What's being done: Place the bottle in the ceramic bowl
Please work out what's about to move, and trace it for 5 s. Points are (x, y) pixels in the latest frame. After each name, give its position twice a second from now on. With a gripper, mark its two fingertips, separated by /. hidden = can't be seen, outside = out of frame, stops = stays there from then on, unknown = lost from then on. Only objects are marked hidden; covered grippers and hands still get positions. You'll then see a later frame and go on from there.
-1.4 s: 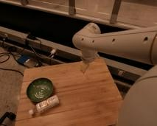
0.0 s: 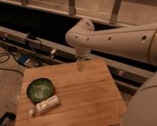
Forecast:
robot's right gripper: (81, 70)/(86, 53) (77, 71)/(76, 53) (73, 72)/(71, 55) (67, 80)/(65, 64) (66, 88)/(63, 71) (66, 87)/(63, 71) (63, 93)/(60, 77) (59, 101)/(56, 85) (58, 104)/(55, 87) (55, 103)/(50, 87) (59, 102)/(55, 86)

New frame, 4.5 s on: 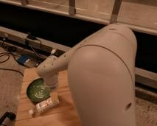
small plastic bottle with white label: (45, 105) (45, 105) (45, 105) (45, 105) (45, 106) (45, 107) (46, 106) (45, 101) (42, 93) (39, 86) (37, 83)
robot's right gripper: (55, 103)/(50, 87) (59, 102)/(55, 86) (60, 105)/(56, 89) (57, 108)/(53, 93) (56, 110)/(51, 96) (54, 112)/(49, 100) (52, 108)/(51, 104) (56, 99)/(56, 98) (55, 90)/(54, 89) (47, 82)/(47, 81) (45, 82)/(44, 78)

